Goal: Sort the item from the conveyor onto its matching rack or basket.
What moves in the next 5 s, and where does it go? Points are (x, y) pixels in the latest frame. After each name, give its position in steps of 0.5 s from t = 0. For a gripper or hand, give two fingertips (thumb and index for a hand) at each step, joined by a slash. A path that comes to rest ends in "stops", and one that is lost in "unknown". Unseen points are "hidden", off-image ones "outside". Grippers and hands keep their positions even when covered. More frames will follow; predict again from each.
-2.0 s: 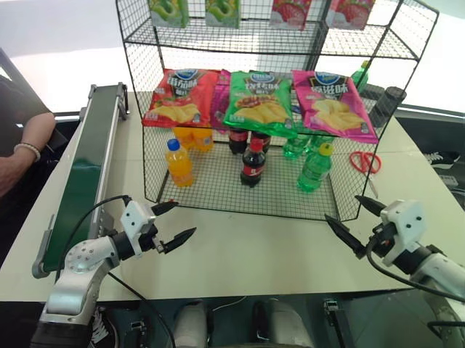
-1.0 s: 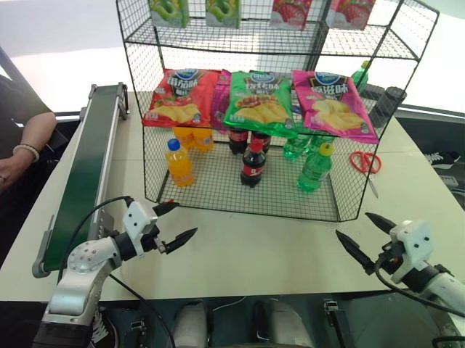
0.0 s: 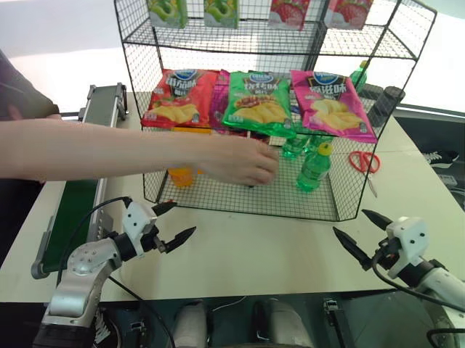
green soda bottle with yellow cap: (315, 168) (315, 168) (265, 149) (40, 58) (59, 66) (91, 76) (88, 82) (84, 91) (81, 100) (76, 112) (73, 123)
left gripper: (177, 203)/(196, 227) (177, 204)/(196, 227) (177, 202)/(196, 225) (176, 200)/(196, 222) (151, 191)/(175, 207) (96, 183)/(128, 187) (58, 187)/(95, 183) (48, 186)/(86, 180) (57, 186)/(95, 181) (65, 178)/(102, 175) (60, 186)/(100, 182)
right gripper: (333, 226)/(362, 210) (329, 224)/(358, 207) (329, 222)/(358, 205) (328, 221)/(356, 202) (320, 217)/(348, 199) (306, 212)/(331, 193) (287, 215)/(311, 193) (267, 222)/(288, 199) (256, 231)/(278, 206) (254, 233)/(275, 207) (252, 231)/(272, 205)
hand on the left: (269, 151)/(280, 155) (328, 154)/(347, 149) (317, 152)/(328, 147) outside (42, 42)/(54, 31) (78, 52)/(89, 46) outside outside outside outside outside
hand on the right: outside outside outside (31, 182)/(37, 189) (19, 175)/(25, 197) (18, 174)/(19, 196) (13, 172)/(9, 193) (0, 171)/(0, 191) (0, 165)/(0, 189) stops

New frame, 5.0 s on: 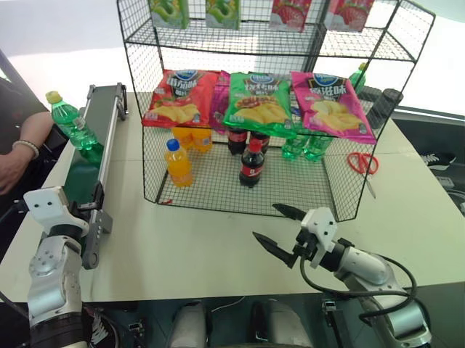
green soda bottle with yellow cap: (73, 123) (68, 136) (62, 152) (55, 167) (45, 185) (107, 193) (186, 199) (254, 205) (257, 206) (280, 195) (318, 176)
left gripper: (60, 186)/(100, 182) (59, 189)/(99, 184) (53, 191)/(94, 186) (39, 193)/(78, 187) (38, 193)/(77, 187) (105, 195)/(130, 200) (187, 198)/(202, 215) (256, 201)/(262, 227) (260, 200)/(265, 228) (239, 189)/(251, 216) (235, 183)/(253, 210)
right gripper: (252, 231)/(272, 205) (251, 229)/(270, 202) (250, 228)/(270, 202) (250, 229)/(270, 202) (251, 231)/(270, 204) (249, 229)/(269, 202) (248, 226)/(268, 198) (246, 221)/(267, 194) (246, 215)/(267, 194) (269, 199)/(292, 183) (306, 174)/(332, 170)

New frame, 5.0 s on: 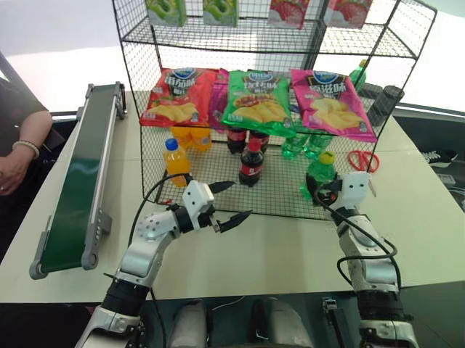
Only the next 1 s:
green soda bottle with yellow cap: (318, 176) (313, 171) (311, 169)

